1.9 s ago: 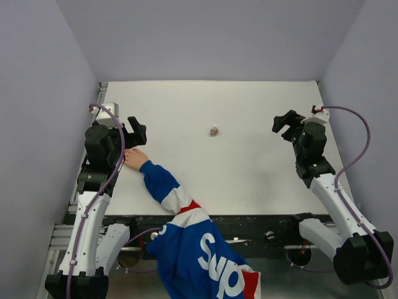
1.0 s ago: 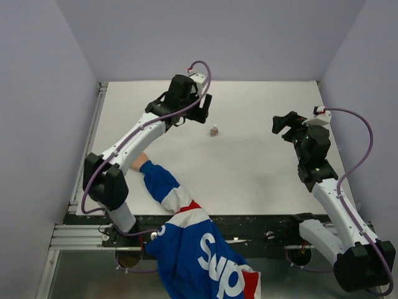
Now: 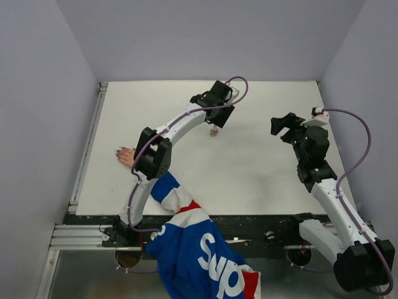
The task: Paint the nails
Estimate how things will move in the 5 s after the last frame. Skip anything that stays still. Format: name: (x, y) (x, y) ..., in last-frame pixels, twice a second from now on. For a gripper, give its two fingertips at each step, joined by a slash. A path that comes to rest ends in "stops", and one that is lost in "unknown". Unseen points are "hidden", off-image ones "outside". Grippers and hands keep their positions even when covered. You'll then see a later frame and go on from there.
glitter nail polish bottle: (214, 132) (214, 132) (213, 132) (210, 131) (203, 131) (203, 143) (204, 151) stops
white cap with brush: (215, 127) (215, 127) (214, 127) (210, 126) (197, 126) (198, 138) (198, 146) stops
robot's left gripper: (211, 119)/(221, 125) (212, 122)/(218, 126) (212, 124)/(216, 127) (211, 128)/(213, 129) (200, 125)/(202, 125) (198, 136)/(200, 137) (201, 143)/(203, 145) stops
robot's right gripper: (274, 118)/(291, 124) (273, 119)/(290, 125) (273, 119)/(290, 125) (269, 120)/(285, 125) (237, 134)/(248, 128) (208, 151)/(216, 139) (201, 156)/(206, 142) (199, 161)/(204, 149) (200, 158)/(205, 148) stops

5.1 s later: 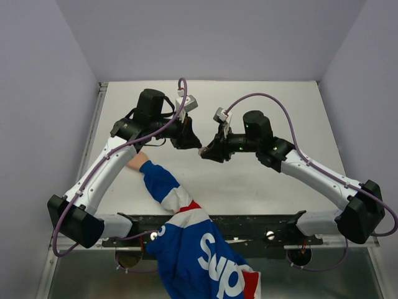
glitter nail polish bottle: (203, 151) (204, 152) (206, 148) (205, 141) (211, 134) (208, 140) (203, 149) (197, 159) (197, 154) (198, 141) (199, 136)
white cap with brush: (198, 146) (199, 146) (201, 142) (201, 135) (209, 127) (206, 133) (199, 141) (192, 150) (193, 145) (195, 133) hidden
robot's left gripper: (201, 143)/(202, 145) (201, 144)/(202, 146) (203, 139)/(204, 140) (201, 131)/(203, 132) (196, 129)/(207, 132) (181, 125)/(196, 133) (195, 140)/(198, 157) (197, 145)/(197, 153) (198, 146)/(198, 146) (198, 131)/(198, 131) (198, 126)/(198, 126)
robot's right gripper: (201, 156)/(203, 151) (202, 158)/(204, 153) (205, 151)/(207, 146) (204, 143)/(207, 140) (208, 137)/(212, 134) (205, 140)/(209, 137) (197, 160)/(197, 155) (196, 164)/(196, 160) (196, 159)/(196, 155) (195, 142)/(198, 139) (196, 137)/(201, 134)

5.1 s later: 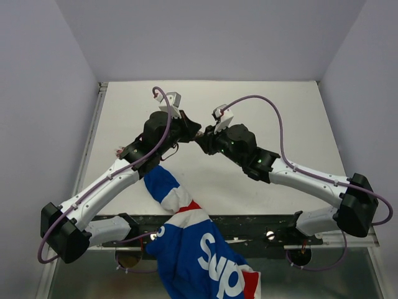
glitter nail polish bottle: (200, 135) (207, 128) (202, 139) (195, 152) (193, 158) (192, 160) (192, 151) (196, 141) (207, 135) (210, 136) (214, 137)
white cap with brush: hidden (211, 119) (199, 133) (190, 144) (187, 150) (188, 150) (188, 143) (191, 135) (193, 132) (180, 127) (147, 137)
robot's left gripper: (199, 125)/(199, 125) (187, 124)/(206, 124) (185, 125)/(198, 135) (195, 141)/(198, 157) (195, 148)/(196, 158) (194, 149)/(195, 152) (191, 140)/(192, 142) (192, 130)/(195, 130) (194, 129)/(196, 129) (186, 118)/(189, 117) (145, 127)/(148, 126)
robot's right gripper: (197, 136)/(201, 134) (207, 127)/(212, 126) (200, 142)/(203, 139) (191, 160)/(192, 157) (191, 164)/(191, 160) (192, 165)/(192, 161) (191, 155)/(193, 151) (193, 143)/(197, 141) (204, 137)/(208, 135) (207, 139)/(211, 137) (212, 138)/(216, 136)

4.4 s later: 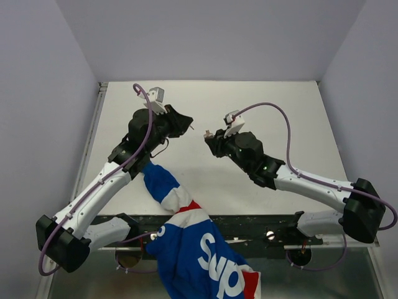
glitter nail polish bottle: (209, 136) (213, 136) (217, 137) (221, 137) (222, 137) (223, 137) (225, 137) (224, 136) (224, 136) (226, 134) (229, 134)
white cap with brush: (189, 125) (156, 135) (123, 145) (112, 144) hidden hidden hidden hidden hidden hidden hidden
robot's left gripper: (188, 119)/(191, 118) (158, 122)/(161, 121) (121, 142)/(123, 141) (109, 140)/(111, 138) (105, 134)/(108, 132) (109, 135)/(112, 134) (117, 126)/(120, 125) (129, 107)/(131, 107) (105, 120)/(108, 119) (94, 119)/(97, 118) (70, 136)/(73, 135)
robot's right gripper: (206, 139)/(210, 137) (211, 140)/(215, 138) (214, 140)/(218, 138) (218, 138)/(222, 136) (220, 139)/(224, 137) (220, 140)/(224, 138) (222, 139)/(226, 137) (221, 139)/(225, 137) (220, 138)/(224, 136) (223, 137)/(228, 135) (226, 136)/(231, 134)

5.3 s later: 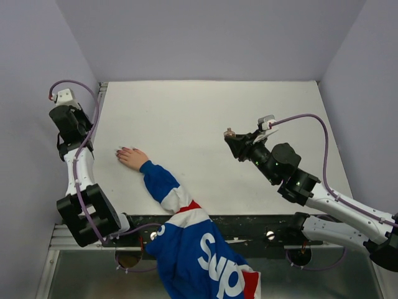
robot's left gripper: (82, 117)/(85, 116) (106, 122)/(108, 121) (112, 134)/(115, 133) (114, 145)/(117, 144) (114, 147)/(117, 146) (110, 148)/(113, 146) (107, 144)/(110, 143) (107, 142)/(109, 141) (109, 143)/(112, 141) (108, 142)/(111, 140) (112, 141)/(114, 140)

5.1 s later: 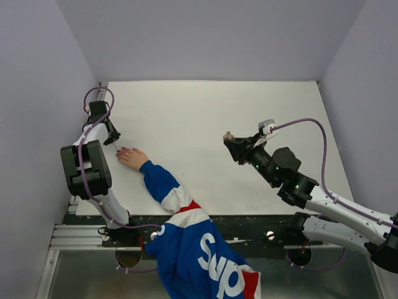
glitter nail polish bottle: (229, 138) (232, 136) (234, 136) (227, 139) (214, 143) (208, 146) (211, 145) (214, 144) stops
robot's left gripper: (112, 141)/(114, 140) (113, 151)/(115, 149) (111, 150)/(113, 149) (108, 145)/(111, 144) (115, 125)/(118, 123) (138, 119)/(141, 118) (114, 135)/(117, 134) (111, 137)/(114, 137) (114, 141)/(117, 141) (114, 138)/(117, 139) (115, 143)/(118, 143)
robot's right gripper: (226, 140)/(230, 138) (229, 138)/(233, 136) (231, 138)/(235, 136) (230, 139)/(235, 137) (215, 147)/(219, 144) (202, 151)/(205, 148) (205, 149)/(208, 146) (212, 147)/(215, 144) stops

